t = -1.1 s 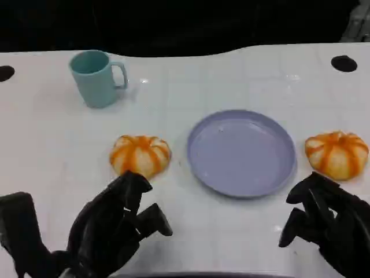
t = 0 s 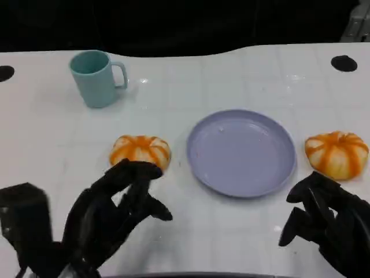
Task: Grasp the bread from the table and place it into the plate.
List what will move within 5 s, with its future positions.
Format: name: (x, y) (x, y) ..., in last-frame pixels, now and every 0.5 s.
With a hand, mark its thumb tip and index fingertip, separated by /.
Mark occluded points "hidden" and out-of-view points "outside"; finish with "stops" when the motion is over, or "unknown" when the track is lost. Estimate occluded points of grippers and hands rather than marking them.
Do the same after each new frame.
orange-striped bread bun: (140, 158) (140, 158) (140, 158) (140, 158) (140, 158) (140, 158) (140, 158) (141, 157) (140, 141) (164, 113) (215, 114)
left black robot hand: (171, 218)/(161, 173) (162, 195)/(169, 136) (143, 195)/(162, 126) (134, 192)/(158, 129) (138, 189)/(158, 134) (141, 185)/(157, 139) (140, 182)/(157, 139) (137, 180)/(157, 140) (134, 164)/(155, 127) (156, 137)/(177, 101) (205, 137)/(227, 103)

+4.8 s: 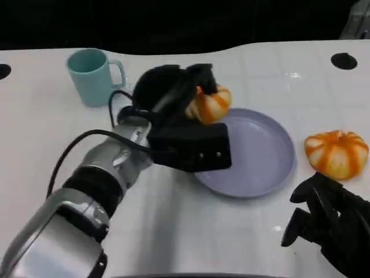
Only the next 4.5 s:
orange-striped bread bun: (202, 104) (235, 129) (238, 149) (239, 164) (238, 169) stops
left black robot hand: (193, 127)/(214, 92) (223, 151)/(245, 118) (228, 165)/(260, 122) (239, 161)/(263, 122) (248, 144)/(261, 106) (232, 131)/(236, 93) (198, 172)/(190, 133) (181, 224)/(161, 181) (172, 234)/(150, 189) (170, 236)/(150, 192)
right black robot hand: (283, 245)/(291, 200) (282, 248)/(289, 203) (279, 249)/(286, 205) (278, 249)/(285, 204) (280, 248)/(287, 203) (282, 247)/(289, 203) stops

